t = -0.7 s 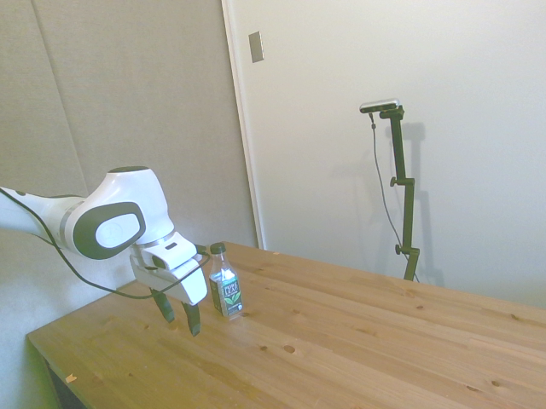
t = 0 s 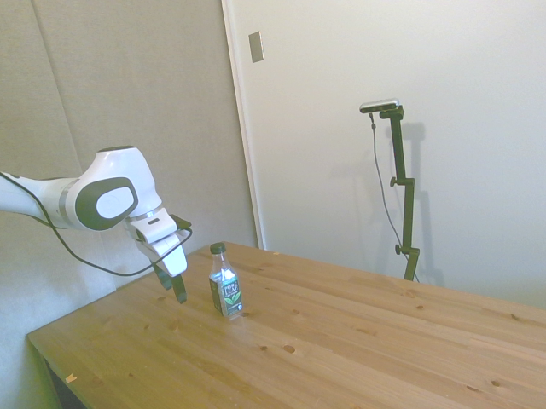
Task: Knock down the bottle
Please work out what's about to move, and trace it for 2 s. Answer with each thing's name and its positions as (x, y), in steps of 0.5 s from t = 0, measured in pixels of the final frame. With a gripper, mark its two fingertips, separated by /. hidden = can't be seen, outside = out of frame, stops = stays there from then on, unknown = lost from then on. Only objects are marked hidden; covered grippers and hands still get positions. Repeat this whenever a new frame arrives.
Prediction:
clear plastic tea bottle: (225, 285) (225, 285) (225, 285) (239, 284) (253, 284)
gripper: (186, 300)/(171, 287) (192, 273)/(186, 265) (202, 265)/(200, 262) (218, 256)/(218, 256) (248, 254)/(248, 254)

